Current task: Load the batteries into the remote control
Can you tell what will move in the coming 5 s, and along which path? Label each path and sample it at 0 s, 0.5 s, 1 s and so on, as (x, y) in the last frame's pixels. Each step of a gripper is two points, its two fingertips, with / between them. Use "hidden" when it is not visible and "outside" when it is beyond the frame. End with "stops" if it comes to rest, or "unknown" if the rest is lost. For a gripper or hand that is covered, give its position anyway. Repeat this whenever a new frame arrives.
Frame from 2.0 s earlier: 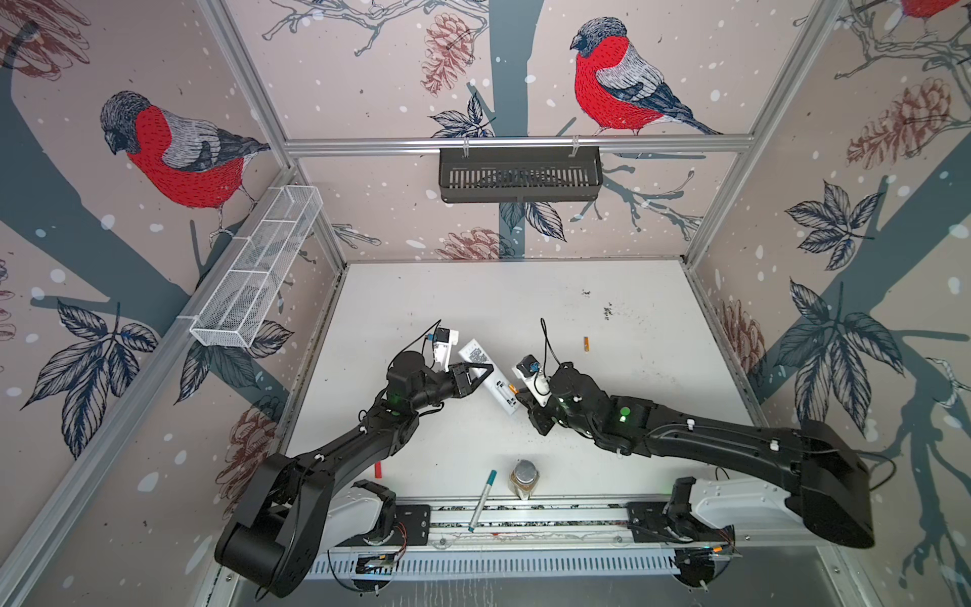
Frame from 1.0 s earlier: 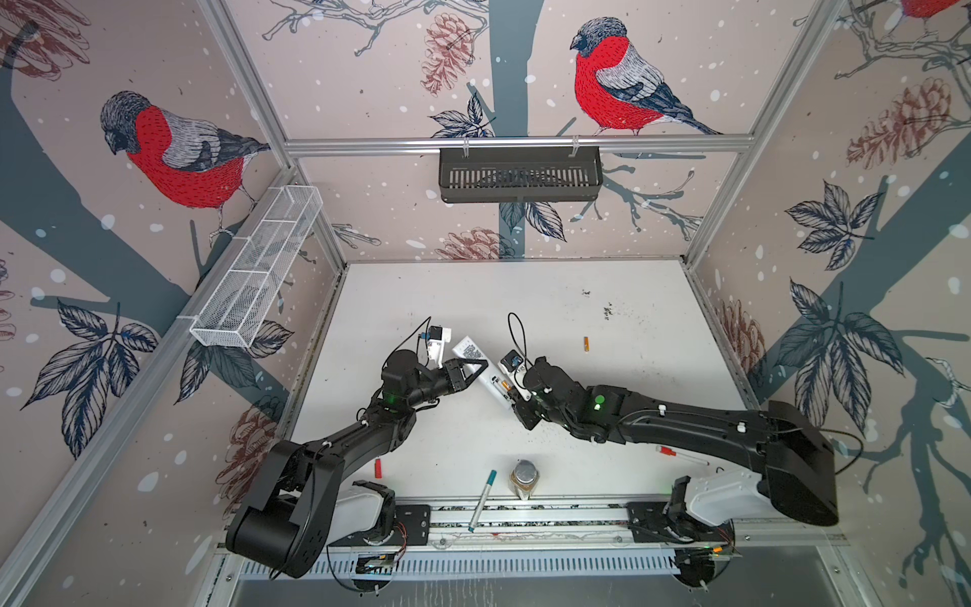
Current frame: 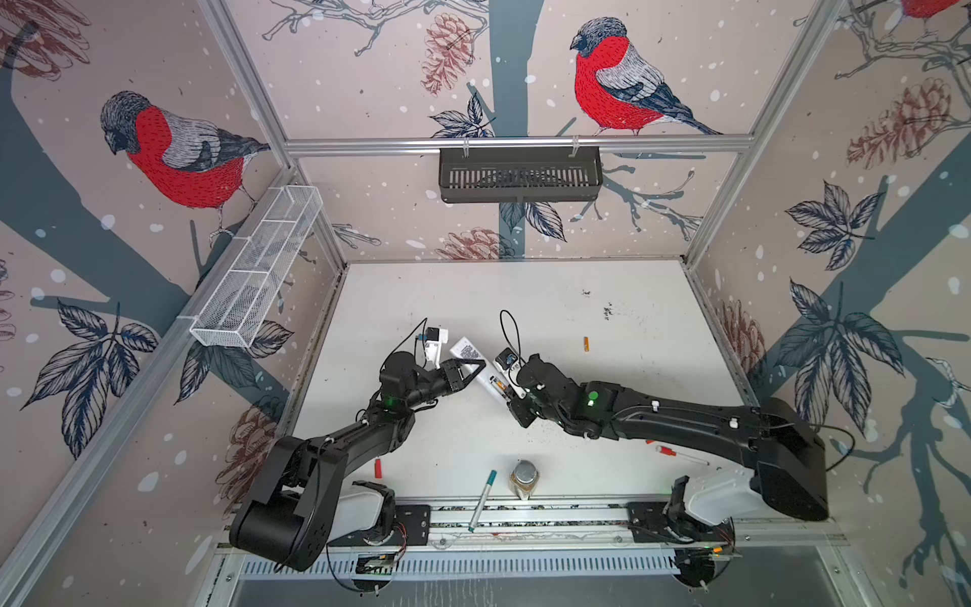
white remote control: (482, 372) (481, 372) (479, 370) (480, 370) (481, 370) (504, 384) stops
orange battery: (499, 385) (498, 384) (495, 382) (497, 382) (499, 382) (520, 402) stops
robot's left gripper: (482, 365)/(484, 364) (482, 365)/(484, 363) (479, 364)/(482, 362) (477, 363)/(480, 361) (481, 362)/(484, 361) (505, 375)/(507, 375) (509, 376)/(510, 377) (508, 375)/(510, 376) (508, 373)/(510, 375) (507, 372)/(509, 374) (498, 368)/(502, 370)
robot's right gripper: (505, 392)/(509, 388) (504, 390)/(507, 387) (501, 386)/(504, 384) (498, 383)/(501, 381) (502, 377)/(507, 372) (524, 393)/(543, 371) (524, 410)/(538, 390) (524, 407)/(532, 395) (525, 403)/(531, 395) (526, 401)/(531, 393) (537, 387)/(559, 367)

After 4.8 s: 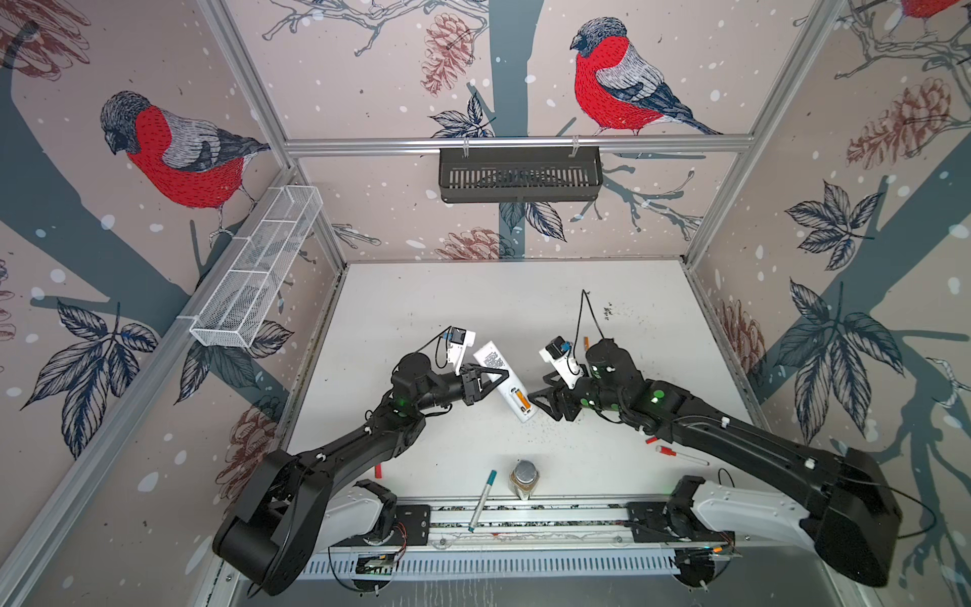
orange battery: (522, 401) (512, 398) (506, 397) (503, 400) (501, 402) (501, 404) (502, 403) (507, 398) stops
orange battery: (586, 344) (586, 344) (586, 344) hidden hidden (586, 344) hidden hidden (513, 387) hidden (508, 385)
robot's left gripper: (505, 372)/(508, 374) (490, 369)/(494, 370) (488, 374)/(491, 375) (485, 377)/(489, 378) (484, 377)/(488, 379) (484, 379)/(488, 380) (485, 377)/(489, 377) (491, 375)/(494, 373) stops
robot's right gripper: (529, 397)/(543, 380) (576, 352)/(604, 350) (584, 342)/(605, 343) (580, 341)/(593, 341) (581, 340)/(588, 340) (577, 340)/(581, 340) (543, 347)/(547, 345) (517, 369)/(519, 366) (506, 381)/(509, 377) (503, 388)/(505, 383) (502, 391)/(509, 376)

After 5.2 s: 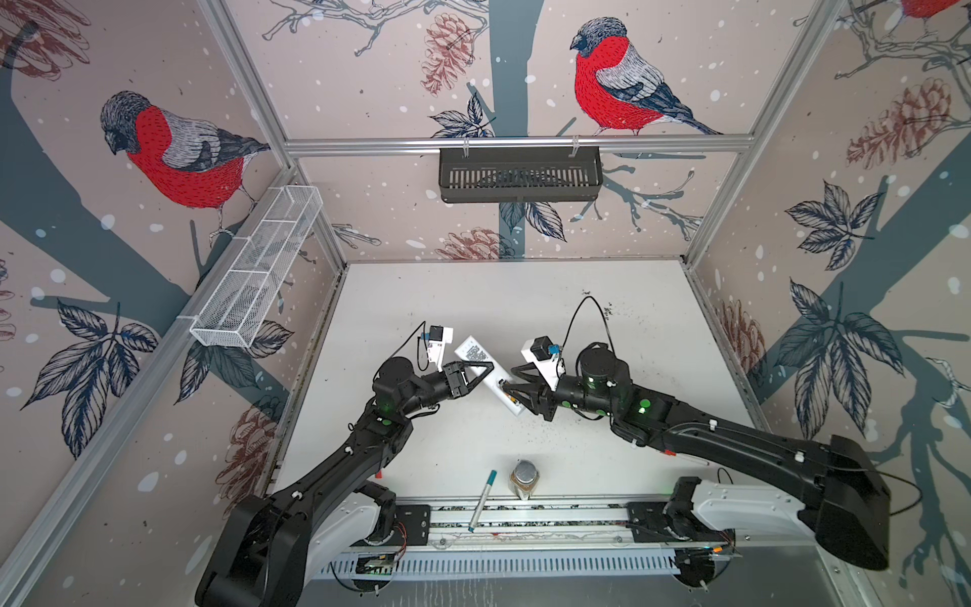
white remote control: (490, 375) (487, 378) (484, 378) (481, 376) (475, 373) (472, 372) (472, 373) (473, 372) (473, 368) (469, 369) (466, 370)
orange battery: (510, 393) (504, 396) (502, 396) (502, 396) hidden hidden hidden (492, 388) (493, 385) (487, 385) (484, 385)
orange battery: (508, 385) (505, 392) hidden hidden hidden hidden hidden (492, 398) (511, 399) hidden hidden
robot's left gripper: (490, 367)/(492, 366) (487, 370)/(490, 369) (485, 370)/(489, 369) (483, 368)/(486, 367) (476, 363)/(478, 362) (472, 363)/(474, 361) (474, 366)/(476, 365) (474, 363)/(476, 362) (472, 360)/(474, 359) (464, 359)/(468, 359) (463, 361)/(467, 361)
robot's right gripper: (503, 388)/(511, 372) (502, 392)/(509, 382) (494, 390)/(499, 384) (492, 390)/(495, 386) (486, 387)/(488, 384) (482, 390)/(484, 387) (483, 398)/(486, 392) (491, 408)/(494, 401) (508, 402)/(510, 397) (531, 410)/(534, 407) (522, 408)/(530, 403)

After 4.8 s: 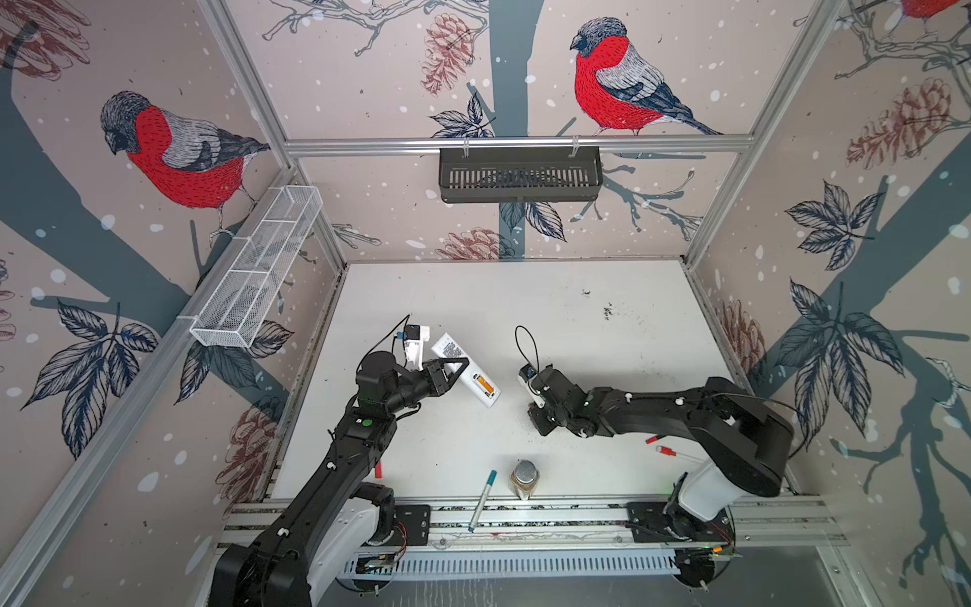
robot's right gripper: (531, 412)/(535, 409) (521, 406)/(527, 401) (525, 408)/(530, 403) (524, 396)/(528, 393) (500, 391)/(503, 386) (489, 394)/(491, 388) (492, 393)/(494, 387) (492, 394)/(494, 388) (498, 397)/(501, 388) (490, 395)/(495, 385) (483, 391)/(488, 382)

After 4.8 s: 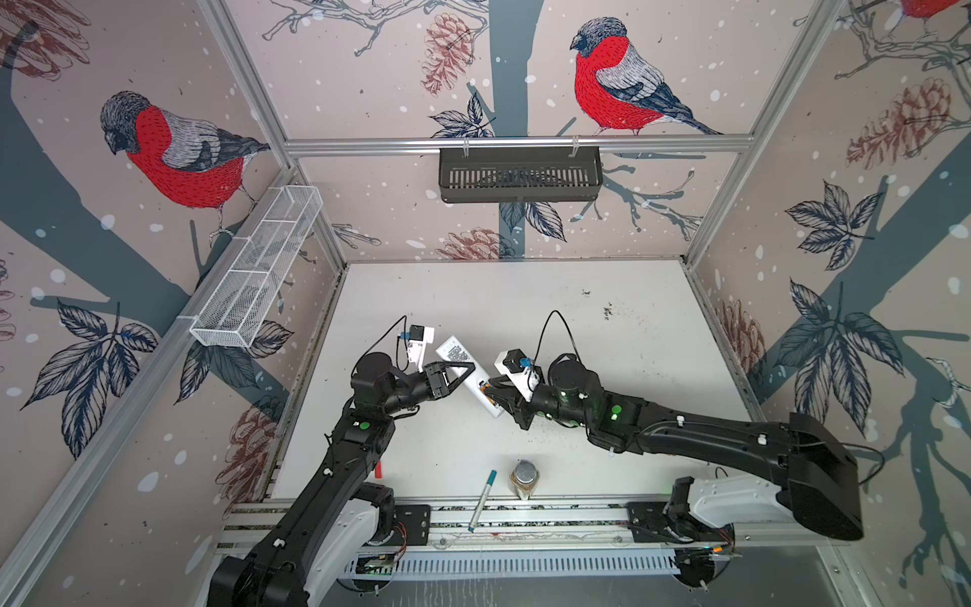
orange battery: (485, 387) hidden hidden hidden hidden hidden hidden (515, 418) (583, 470) (619, 490) hidden
robot's right gripper: (484, 392)/(489, 383) (481, 390)/(485, 383) (477, 390)/(479, 386) (481, 391)/(483, 387) (482, 391)/(484, 388) (480, 392)/(482, 388) (479, 393)/(483, 387) (490, 405)/(497, 391) (522, 392)/(533, 377) (568, 442)/(598, 436) (594, 487)/(630, 488)

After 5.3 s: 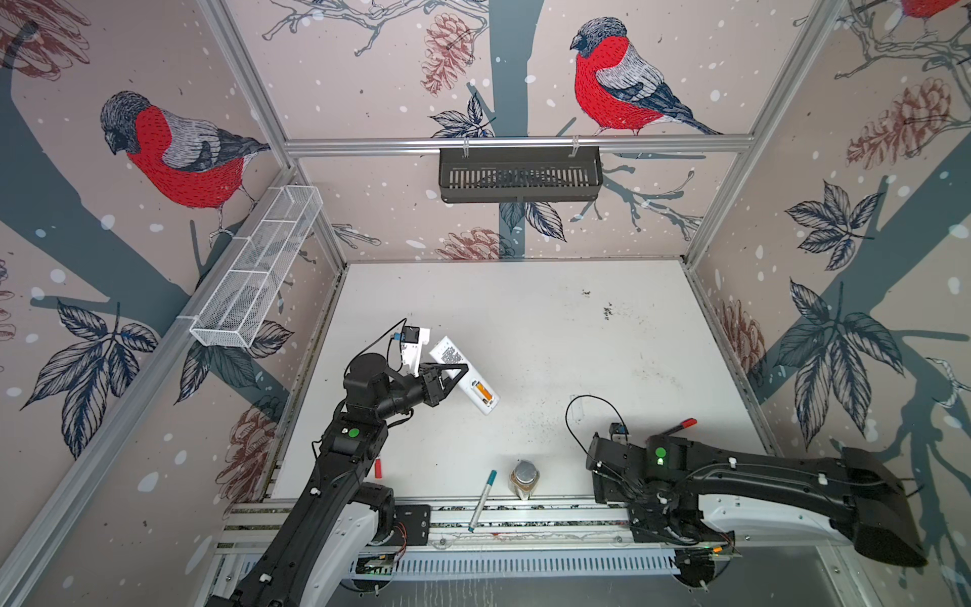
white remote control: (464, 375) (464, 376) (464, 376) (464, 376) (464, 376) (464, 376) (465, 377) (470, 382) (485, 390) stops
orange battery: (482, 392) (482, 393) (482, 393) (482, 393) (482, 393) (482, 393) (484, 394) (490, 400) (504, 409) stops
orange battery: hidden hidden hidden hidden hidden hidden hidden hidden (525, 393) (513, 396) (504, 399)
robot's left gripper: (463, 366)/(467, 367) (463, 367)/(467, 368) (463, 367)/(466, 368) (462, 367)/(466, 369) (463, 367)/(466, 369) (462, 367)/(466, 368) (462, 367)/(466, 368) (465, 373)/(469, 373) (487, 387)/(491, 387) (495, 382)/(498, 382) (495, 383)/(497, 383)
robot's right gripper: (596, 490)/(631, 492) (605, 507)/(633, 500) (590, 496)/(609, 489) (578, 487)/(604, 475) (592, 493)/(607, 484) (587, 493)/(597, 486) (585, 490)/(590, 485) (563, 459)/(567, 457) (532, 409)/(536, 406) (506, 401)/(510, 397) (502, 406)/(505, 401)

